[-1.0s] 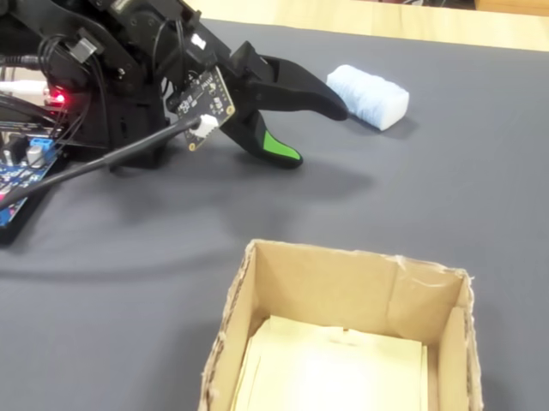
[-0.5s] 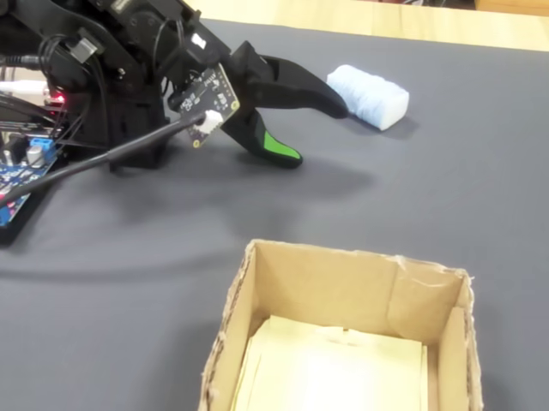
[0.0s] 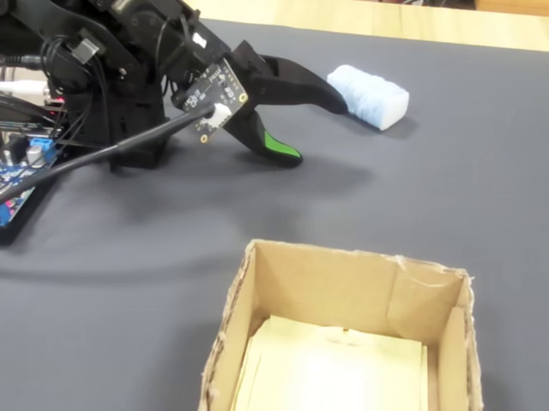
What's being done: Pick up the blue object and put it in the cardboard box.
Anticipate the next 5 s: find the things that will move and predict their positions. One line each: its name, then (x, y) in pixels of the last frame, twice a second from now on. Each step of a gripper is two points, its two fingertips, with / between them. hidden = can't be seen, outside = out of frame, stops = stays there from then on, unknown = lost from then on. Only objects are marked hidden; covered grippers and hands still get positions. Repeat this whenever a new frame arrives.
light blue yarn-wrapped foam block: (367, 97) (367, 97) (367, 97) (367, 97) (367, 97) (373, 95) (378, 94) (391, 87) (394, 85) (384, 132) (360, 242)
black gripper with green pads: (299, 160)/(345, 110) (299, 160)/(344, 109) (287, 159)/(342, 114) (321, 105)/(368, 51) (339, 108)/(372, 61) (351, 113)/(380, 72) (364, 118)/(389, 83) (372, 113)/(408, 73) (376, 108)/(420, 65) (364, 138)/(407, 100) (339, 204)/(372, 174)

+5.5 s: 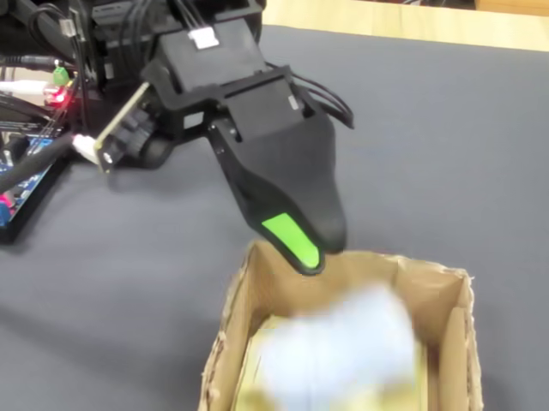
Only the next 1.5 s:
light blue yarn-wrapped foam block: (337, 351) (375, 396) stops
black gripper with green pads: (315, 269)/(337, 247) (354, 181)/(393, 127) (366, 122)/(409, 60) (334, 144)/(381, 92)

